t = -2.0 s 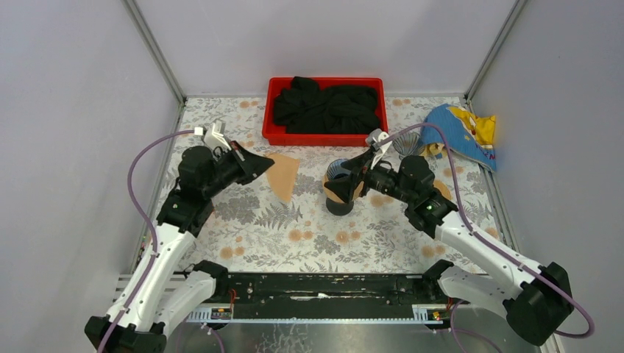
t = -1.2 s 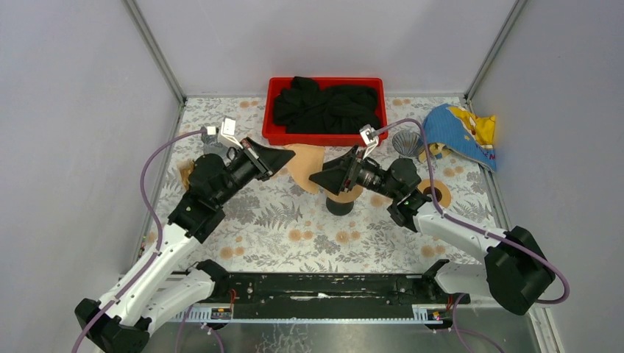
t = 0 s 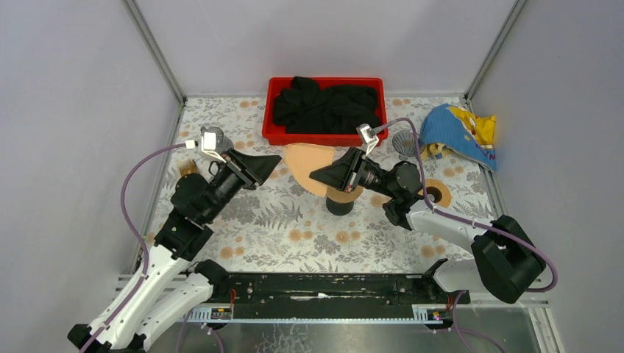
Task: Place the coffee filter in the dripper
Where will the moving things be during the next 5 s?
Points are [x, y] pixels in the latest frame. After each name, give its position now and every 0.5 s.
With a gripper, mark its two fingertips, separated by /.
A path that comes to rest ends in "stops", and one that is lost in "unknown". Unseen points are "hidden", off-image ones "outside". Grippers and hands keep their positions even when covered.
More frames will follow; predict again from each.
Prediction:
robot's left gripper: [274, 157]/[279, 155] [278, 160]/[284, 158] [280, 161]/[286, 160] [286, 164]/[291, 163] [295, 166]/[299, 165] [301, 167]/[301, 167] [307, 164]/[307, 164] [317, 163]/[317, 163] [309, 156]/[309, 156] [303, 155]/[303, 155] [303, 155]/[303, 155]
robot's right gripper: [310, 173]/[310, 173] [311, 173]/[311, 173] [311, 174]/[311, 174] [311, 175]/[311, 175] [311, 175]/[311, 175] [308, 178]/[308, 177] [317, 178]/[325, 171] [326, 169]/[344, 159] [317, 171]/[336, 155] [304, 174]/[324, 156] [310, 164]/[328, 152]

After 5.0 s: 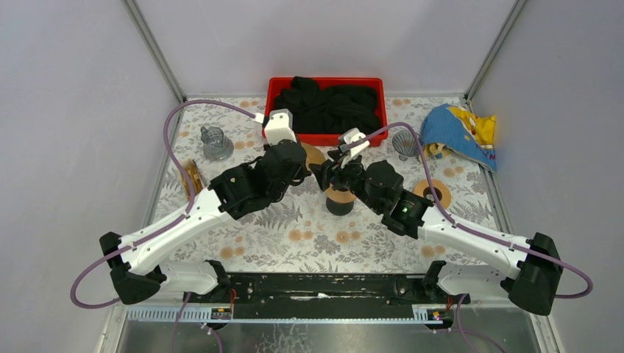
brown paper coffee filter: [310, 164] [308, 168] [308, 170] [309, 173] [310, 176] [312, 176] [314, 173] [321, 169] [332, 170] [340, 170] [343, 168]
robot's left gripper: [303, 155]/[303, 155] [298, 157]/[298, 157] [297, 159]/[297, 159] [298, 161]/[298, 161] [298, 162]/[298, 162] [301, 164]/[301, 164] [305, 165]/[305, 165] [301, 165]/[311, 165] [305, 160]/[327, 161] [316, 159]/[338, 161] [315, 157]/[336, 158]
robot's right gripper: [310, 164]/[328, 152] [308, 169]/[330, 153] [308, 168]/[331, 153] [306, 170]/[329, 153] [302, 172]/[323, 156] [308, 168]/[327, 156] [312, 164]/[320, 159] [321, 159]/[321, 159] [337, 171]/[337, 171] [350, 167]/[350, 167] [350, 165]/[350, 165]

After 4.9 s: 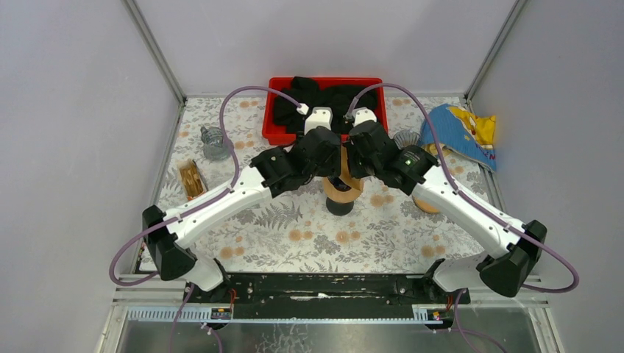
robot's left gripper: [315, 158]/[337, 159] [315, 162]/[335, 163] [315, 163]/[335, 164] [312, 162]/[332, 163] [313, 163]/[333, 165] [312, 166]/[333, 168] [312, 169]/[333, 172] stops
robot's right gripper: [351, 165]/[351, 165] [349, 165]/[354, 163] [349, 167]/[363, 164] [356, 163]/[373, 160] [354, 166]/[374, 161] [356, 170]/[376, 166] [355, 173]/[376, 169] [352, 173]/[377, 167] [342, 171]/[367, 163] stops

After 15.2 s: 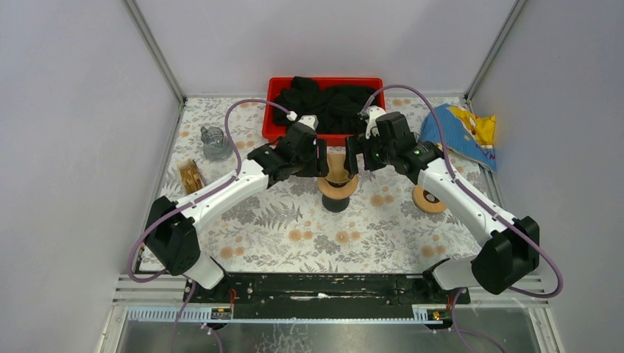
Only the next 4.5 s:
robot's left gripper: [310, 168]/[329, 168] [311, 169]/[330, 169] [308, 167]/[330, 167] [306, 165]/[328, 165] [307, 167]/[327, 168] [307, 167]/[327, 168] [307, 167]/[328, 167] [307, 165]/[329, 166] [302, 158]/[327, 158] [277, 158]/[302, 154]

